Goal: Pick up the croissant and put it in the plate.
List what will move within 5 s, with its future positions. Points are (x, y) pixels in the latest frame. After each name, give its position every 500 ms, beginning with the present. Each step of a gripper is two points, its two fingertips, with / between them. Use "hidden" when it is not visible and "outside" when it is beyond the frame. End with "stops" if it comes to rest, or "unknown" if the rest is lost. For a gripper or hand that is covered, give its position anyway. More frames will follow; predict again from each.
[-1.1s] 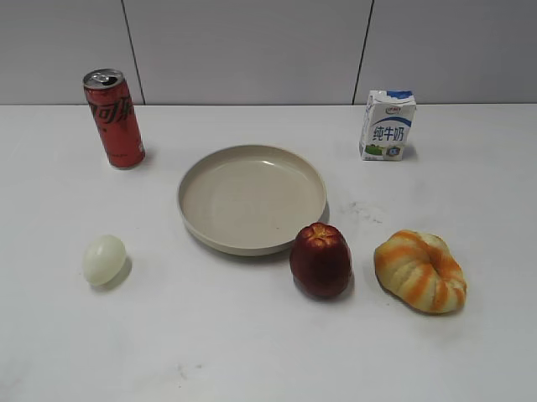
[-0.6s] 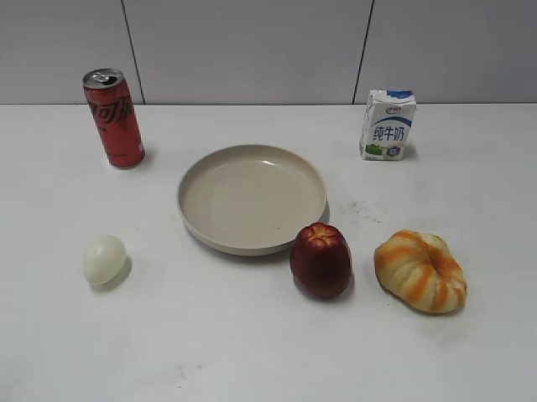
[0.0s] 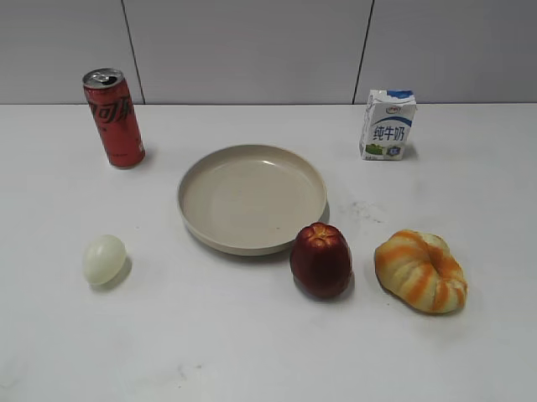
orange-striped croissant: (420, 271) (420, 271) (420, 271) (420, 271) (372, 205) (312, 121) (282, 174) (284, 194) stops
robot's right gripper: outside (513, 225)/outside (415, 238)/(461, 236) (389, 265)/(429, 260) (398, 216)/(405, 215) (295, 111)/(302, 110) (258, 185)/(276, 178) (261, 165)/(298, 148) (411, 82)/(461, 69) outside outside

